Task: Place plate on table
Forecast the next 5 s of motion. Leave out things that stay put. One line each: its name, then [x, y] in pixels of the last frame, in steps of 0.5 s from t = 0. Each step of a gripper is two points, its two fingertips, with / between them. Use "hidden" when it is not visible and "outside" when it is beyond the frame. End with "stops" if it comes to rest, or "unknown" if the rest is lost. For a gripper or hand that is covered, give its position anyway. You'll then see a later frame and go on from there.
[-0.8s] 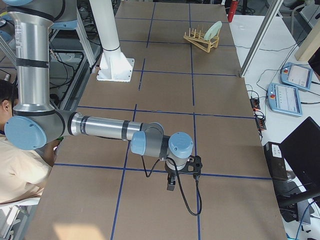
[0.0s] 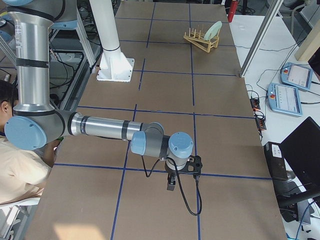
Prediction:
pale green plate: [213, 31] [213, 31] [213, 31] [213, 31] [213, 31] [213, 31] [214, 30] [214, 28] [215, 20] [208, 21] [196, 31]
right gripper: outside outside outside [205, 8]/[211, 6] [210, 15]/[217, 11] [214, 22]/[223, 16] [217, 20]/[223, 16] [220, 19]/[222, 17] [221, 10]/[223, 9] [215, 15]/[217, 14] [204, 29]/[206, 30]

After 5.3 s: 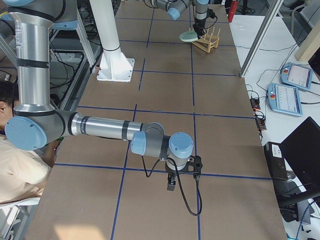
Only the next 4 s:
pale green plate: [190, 36] [183, 43] [176, 49] [170, 54] stops
right gripper: [198, 37]/[200, 38] [190, 46]/[191, 47] [181, 54]/[183, 56] [179, 54]/[180, 56] [190, 35]/[191, 38] outside outside outside outside

